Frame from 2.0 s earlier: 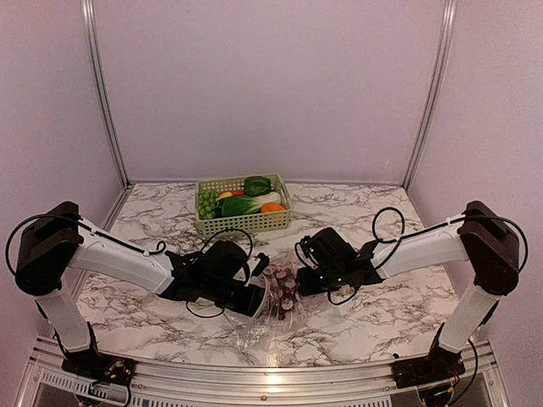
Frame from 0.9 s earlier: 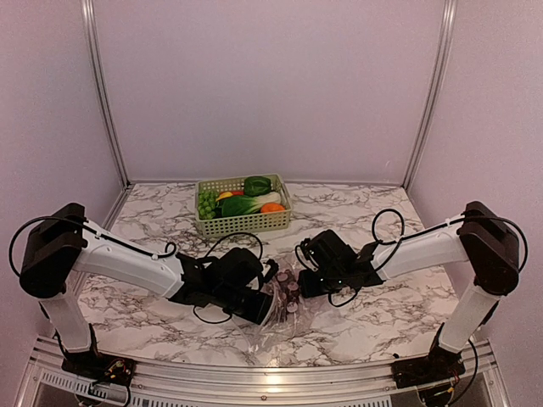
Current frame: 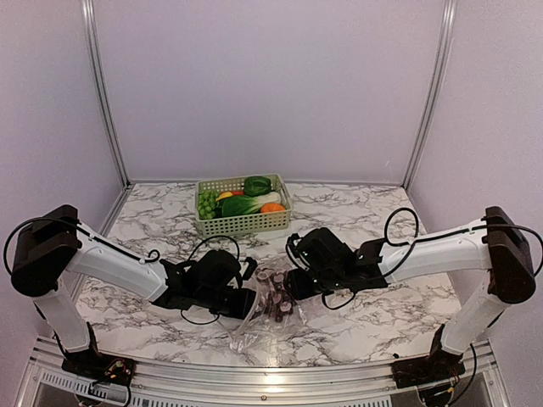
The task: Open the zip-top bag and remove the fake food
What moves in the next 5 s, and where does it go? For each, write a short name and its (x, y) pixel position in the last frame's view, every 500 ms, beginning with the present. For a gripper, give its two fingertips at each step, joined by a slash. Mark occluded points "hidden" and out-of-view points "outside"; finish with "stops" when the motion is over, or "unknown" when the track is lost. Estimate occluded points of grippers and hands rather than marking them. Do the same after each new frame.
clear zip-top bag: (277, 300) (277, 299) (282, 298) (289, 298) (290, 298) (288, 299) (286, 299) (290, 299) (292, 299) (291, 299) (287, 300)
bunch of dark red grapes: (275, 294) (276, 294) (282, 293) (290, 294) (291, 292) (288, 291) (288, 292) (290, 292) (291, 292) (290, 292) (285, 292)
robot's left gripper: (255, 309)/(266, 310) (259, 309)/(270, 310) (267, 306)/(283, 310) (272, 300)/(293, 305) (273, 297)/(287, 301) (273, 297)/(282, 299) (271, 297)/(280, 300) (283, 300)/(293, 303) (284, 299)/(293, 302) (285, 300)/(286, 300) (274, 293)/(275, 293)
robot's right gripper: (285, 286)/(296, 283) (290, 279)/(290, 279) (290, 274)/(290, 274) (301, 268)/(301, 268) (308, 275)/(308, 275) (311, 285)/(311, 285) (307, 289)/(307, 289) (306, 290)/(306, 290) (306, 290)/(306, 290) (306, 289)/(306, 289) (309, 286)/(309, 286)

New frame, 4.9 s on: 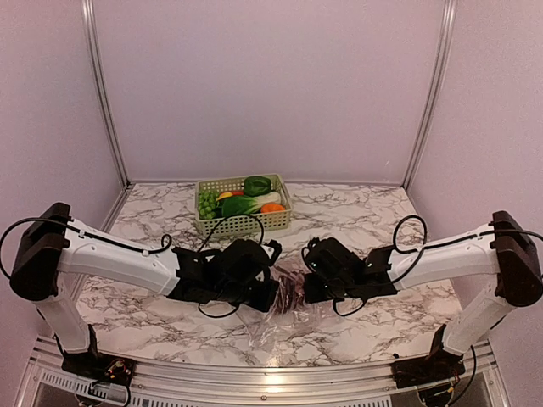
bunch of dark red grapes: (286, 292) (274, 295) (266, 298) (262, 304) (250, 295) (242, 271) (230, 236) (218, 199) (234, 174) (268, 163) (273, 185)
robot's left gripper: (277, 294)/(277, 294) (263, 288)/(264, 288) (251, 289)/(252, 289) (252, 287)/(252, 288) (248, 267)/(248, 267) (241, 236)/(241, 236) (224, 202)/(224, 202) (211, 150)/(211, 150) (233, 132)/(233, 132) (262, 132)/(263, 131) (269, 154)/(269, 153)
robot's right gripper: (309, 287)/(309, 287) (312, 284)/(312, 284) (314, 283)/(314, 283) (312, 285)/(312, 285) (313, 285)/(313, 285) (312, 284)/(312, 284) (309, 281)/(309, 281) (303, 274)/(307, 274) (298, 255)/(323, 256) (321, 235)/(352, 237) (345, 235)/(374, 240)

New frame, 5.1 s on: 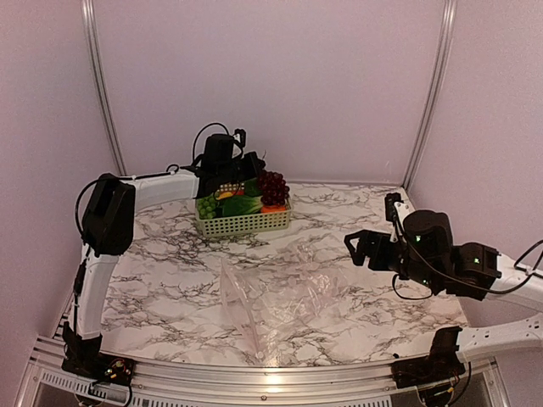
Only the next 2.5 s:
bunch of dark red grapes: (272, 188) (263, 192) stops
robot's left gripper: (263, 165)/(263, 164) (249, 170)/(249, 170) (234, 172)/(249, 165) (219, 148)/(243, 137) (217, 187)/(243, 182) (200, 193)/(226, 189)
robot's right gripper: (346, 238)/(375, 242) (336, 245)/(366, 247) (332, 247)/(362, 249) (325, 245)/(359, 247) (313, 216)/(346, 222) (311, 198)/(343, 205)

